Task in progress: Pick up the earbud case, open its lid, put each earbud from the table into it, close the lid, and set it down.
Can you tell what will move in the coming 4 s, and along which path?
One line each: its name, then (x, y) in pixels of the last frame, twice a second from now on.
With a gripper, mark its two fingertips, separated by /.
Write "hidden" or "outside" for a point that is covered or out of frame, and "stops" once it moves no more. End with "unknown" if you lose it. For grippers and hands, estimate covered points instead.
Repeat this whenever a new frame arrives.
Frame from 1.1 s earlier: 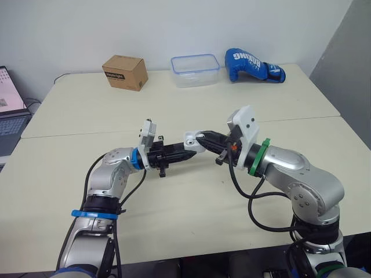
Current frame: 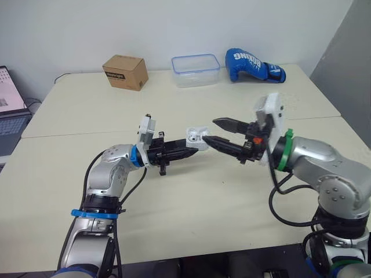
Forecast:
white earbud case: (197, 139) (198, 141) (198, 143) (197, 145) (195, 145) (198, 150) (200, 156) (198, 156) (194, 155)
left gripper: (198, 149)/(195, 141) (198, 152)/(195, 144) (199, 154)/(196, 145) (197, 154)/(194, 145) (197, 152)/(194, 145) (200, 156)/(197, 151) (201, 159)/(198, 156) (203, 160)/(198, 156) (190, 165)/(180, 158)
right gripper: (202, 137)/(213, 120) (212, 118)/(212, 116) (200, 130)/(201, 128) (196, 136)/(197, 135) (194, 144)/(195, 142) (218, 147)/(218, 145) (232, 153)/(233, 151) (235, 156)/(235, 155) (234, 160)/(234, 158)

